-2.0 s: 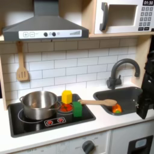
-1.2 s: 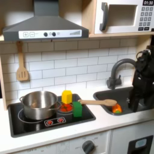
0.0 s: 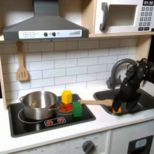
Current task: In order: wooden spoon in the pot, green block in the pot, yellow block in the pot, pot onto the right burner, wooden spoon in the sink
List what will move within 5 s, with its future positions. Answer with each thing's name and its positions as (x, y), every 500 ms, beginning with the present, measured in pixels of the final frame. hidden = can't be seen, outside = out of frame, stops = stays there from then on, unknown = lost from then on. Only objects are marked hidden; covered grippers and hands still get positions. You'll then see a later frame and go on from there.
gripper: (122, 106) (116, 109) (115, 104) (114, 104) (115, 104) (112, 105) (116, 102) (117, 103) (113, 96) (108, 96) (105, 99)

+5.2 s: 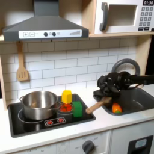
wooden spoon: (99, 105) (102, 104) (104, 102) (106, 101) (106, 100) (103, 90) (94, 86) (81, 87) (73, 91) (68, 92) (67, 91)
gripper: (105, 98) (103, 99) (103, 99) (104, 99) (106, 96) (103, 85) (93, 80) (79, 79) (68, 84) (61, 84) (60, 85)

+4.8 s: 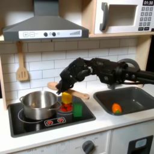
wooden spoon: (67, 91) (65, 90) (57, 87) (57, 90) (58, 96) (55, 97) (52, 98) (51, 99) stops
gripper: (61, 85) (57, 86) (49, 83) (49, 88) (51, 96) (51, 95) (51, 89) (64, 73) (81, 72) (89, 80) (90, 90)

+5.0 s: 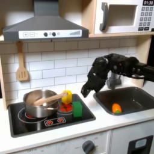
green block: (77, 109) (77, 109) (77, 109) (79, 109) (80, 108) (80, 108) (83, 108) (78, 98) (74, 88) (68, 81) (59, 87)
gripper: (90, 90) (85, 95) (80, 98) (80, 101) (80, 101) (79, 105) (81, 105) (87, 90) (80, 80) (65, 77) (55, 83)

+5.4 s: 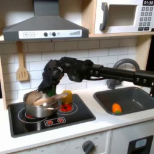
green block: (51, 91) (44, 99) (39, 104) (38, 105) stops
gripper: (46, 86) (39, 88) (37, 86) (48, 78) (57, 77) (62, 81) (66, 82) (67, 86) stops

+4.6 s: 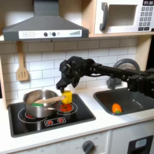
gripper: (67, 87) (67, 86) (66, 86) (66, 86) (64, 88) (66, 89) (66, 91) (65, 93) (65, 92) (66, 92) (67, 93)

